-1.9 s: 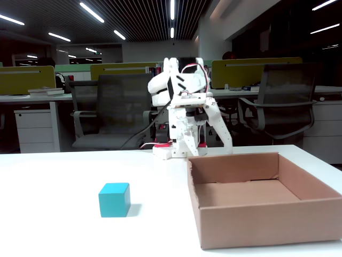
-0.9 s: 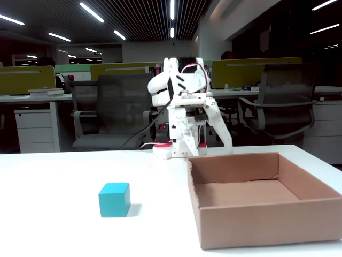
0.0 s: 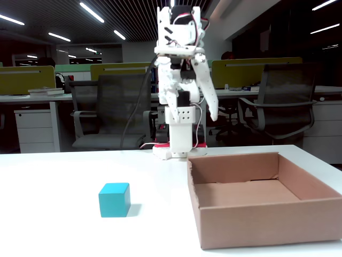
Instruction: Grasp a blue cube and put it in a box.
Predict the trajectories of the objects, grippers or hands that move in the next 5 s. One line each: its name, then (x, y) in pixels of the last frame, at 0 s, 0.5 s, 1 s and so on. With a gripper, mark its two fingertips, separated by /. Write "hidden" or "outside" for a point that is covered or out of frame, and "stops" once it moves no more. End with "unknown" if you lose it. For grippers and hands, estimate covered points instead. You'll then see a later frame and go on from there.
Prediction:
blue cube: (114, 200) (114, 200) (114, 200) (114, 200) (115, 200) (115, 200) (115, 200) (116, 198) (125, 177) (160, 129) (204, 117)
white robot gripper: (177, 122)/(215, 120) (126, 121)/(164, 123) (98, 140)/(142, 141) (88, 168)/(134, 170) (93, 181)/(134, 182) (98, 193)/(135, 194) (102, 200)/(133, 202) (102, 198)/(132, 201) (111, 177)/(142, 180) (144, 131)/(178, 132) (188, 120)/(221, 119)

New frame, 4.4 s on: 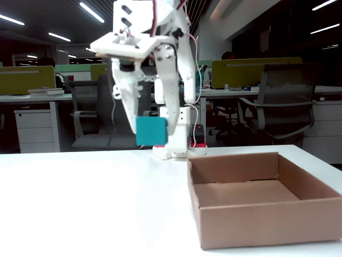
blue cube: (152, 131) (195, 119) (233, 118) (247, 159) (252, 184) (250, 188) stops
white robot gripper: (136, 133)/(170, 134) (179, 122)/(212, 121) (217, 122)/(249, 119) (232, 163)/(263, 160) (236, 187)/(268, 185) (234, 190)/(268, 188) (226, 178)/(271, 176) (211, 134)/(253, 130) (191, 127)/(231, 122) (190, 142)/(227, 137) (188, 158)/(223, 153)

